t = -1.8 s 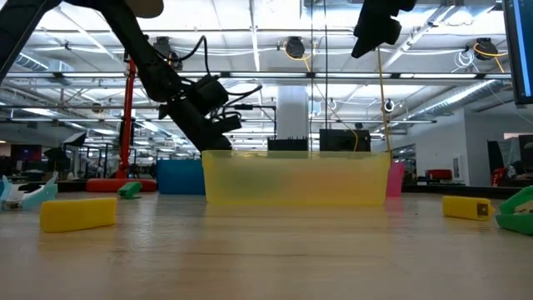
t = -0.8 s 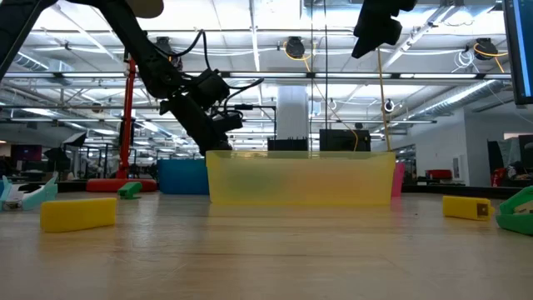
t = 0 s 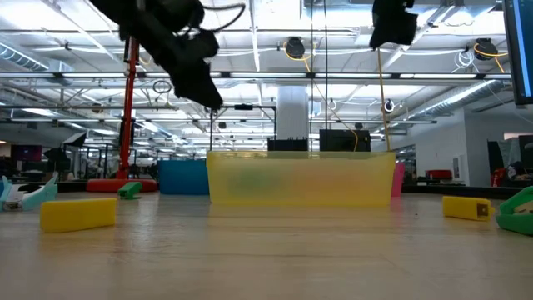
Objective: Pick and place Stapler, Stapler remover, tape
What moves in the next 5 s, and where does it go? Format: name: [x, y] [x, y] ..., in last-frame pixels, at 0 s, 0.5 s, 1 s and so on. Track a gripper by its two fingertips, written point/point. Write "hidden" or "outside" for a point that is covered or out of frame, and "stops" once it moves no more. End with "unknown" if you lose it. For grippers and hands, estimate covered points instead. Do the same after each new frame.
robot's left gripper: [220, 109]/[222, 105] [171, 115]/[172, 106] [163, 114]/[164, 106] [163, 114]/[165, 106] stops
robot's right gripper: [377, 17]/[377, 45] [434, 52]/[463, 71] [432, 129]/[472, 155] [420, 138]/[459, 164] [467, 94]/[516, 117] [415, 84]/[451, 109] [464, 99]/[515, 111] [448, 146]/[492, 153] [446, 176]/[487, 179] [457, 213]/[500, 218] [474, 237]/[519, 241]

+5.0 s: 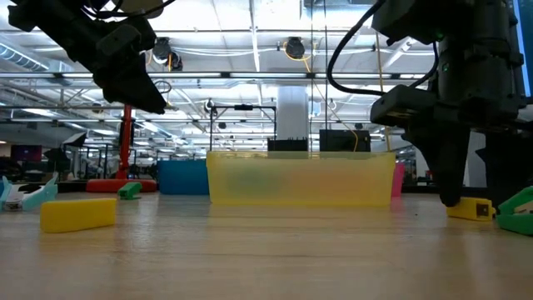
yellow mini stapler: [470, 208] [472, 208] [482, 209] [458, 171] [314, 29] [259, 6] [229, 7] [227, 15] [225, 22] [223, 34] [221, 47]
robot's left gripper: [165, 112]/[168, 107] [165, 112]/[168, 107] [165, 112]/[168, 107] [183, 89]/[184, 80] [206, 26]/[204, 9] [211, 3]/outside [225, 16]/outside [232, 28]/outside [233, 27]/outside [232, 18]/[231, 11] [227, 43]/[227, 37]
robot's right gripper: [474, 237]/[519, 241] [465, 236]/[508, 240] [474, 236]/[500, 239] [439, 183]/[449, 186] [301, 15]/[303, 23] [256, 10]/[257, 17] [228, 4]/[229, 12] [228, 8]/[229, 16] [226, 15]/[228, 22] [226, 12]/[227, 20] [225, 15]/[231, 42]

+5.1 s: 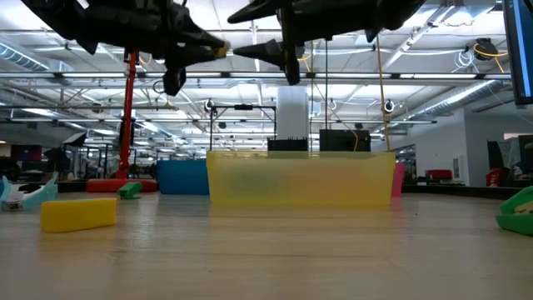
yellow mini stapler: [221, 49] [197, 111] hidden hidden hidden hidden hidden hidden hidden hidden hidden
robot's left gripper: [224, 55]/[225, 49] [187, 141]/[190, 139] [193, 165]/[196, 166] [182, 177]/[188, 178] [188, 157]/[198, 154] [150, 114]/[159, 107] [132, 147]/[145, 147] [118, 183]/[138, 185] [117, 199]/[137, 199] [129, 195]/[134, 195] [199, 127]/[204, 126]
robot's right gripper: [230, 22]/[236, 50] [240, 10]/[246, 38] [242, 21]/[249, 48] stops

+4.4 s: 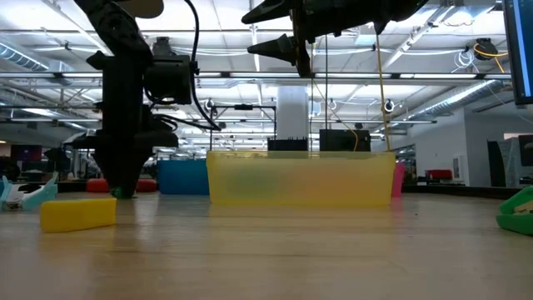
yellow mini stapler: [78, 215] [78, 215] [78, 215] [78, 215] [78, 215] [78, 215] [78, 215] [78, 215] [78, 215] [78, 215] [47, 227]
robot's left gripper: [124, 199]/[130, 199] [191, 131]/[196, 129] [183, 170]/[189, 170] [187, 171]/[190, 170] [185, 102]/[187, 99] [169, 74]/[169, 67] [197, 125]/[207, 100] [121, 167]/[145, 141] [120, 170]/[143, 151] [106, 194]/[134, 174] [76, 244]/[108, 229]
robot's right gripper: [243, 23]/[249, 49] [243, 23]/[249, 49] [243, 23]/[249, 49] [243, 23]/[249, 49] [243, 23]/[249, 49] [242, 22]/[249, 49] [250, 20]/[252, 51] [253, 22]/[253, 53] stops

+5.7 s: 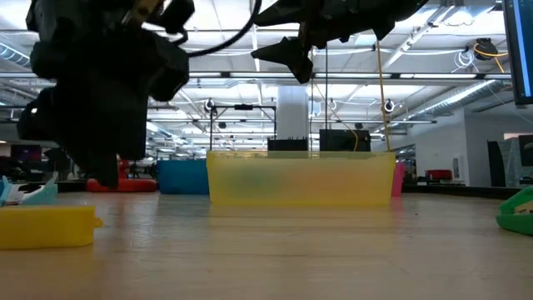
yellow mini stapler: [47, 227] [47, 227] [47, 227] [48, 225] [48, 225] [49, 224] [52, 224] [63, 216] [96, 194] [141, 166] [168, 148]
robot's left gripper: [110, 184]/[132, 160] [112, 96]/[123, 59] [42, 183]/[23, 161] [68, 195]/[53, 188] [86, 193]/[62, 190] [74, 214]/[43, 216] [65, 253]/[32, 267] [60, 253]/[53, 256] [149, 112]/[149, 114] [182, 124]/[184, 125] [181, 160]/[183, 161]

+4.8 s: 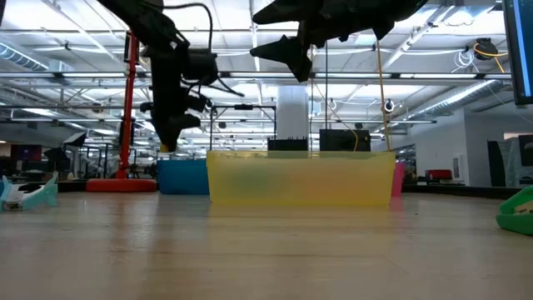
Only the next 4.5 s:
robot's left gripper: [172, 151]/[174, 152] [192, 170]/[194, 171] [192, 184]/[197, 186] [194, 172]/[201, 175] [209, 109]/[218, 103] [195, 85]/[201, 68] [161, 84]/[161, 67] [147, 76]/[138, 58] [141, 79]/[131, 62] [141, 81]/[130, 64]
robot's right gripper: [253, 22]/[253, 52] [252, 25]/[252, 54] [252, 25]/[252, 54] [252, 24]/[252, 54] outside/[282, 35] [531, 74]/[520, 117] [492, 72]/[527, 108] [465, 89]/[530, 114] [449, 109]/[515, 132] [473, 172]/outside

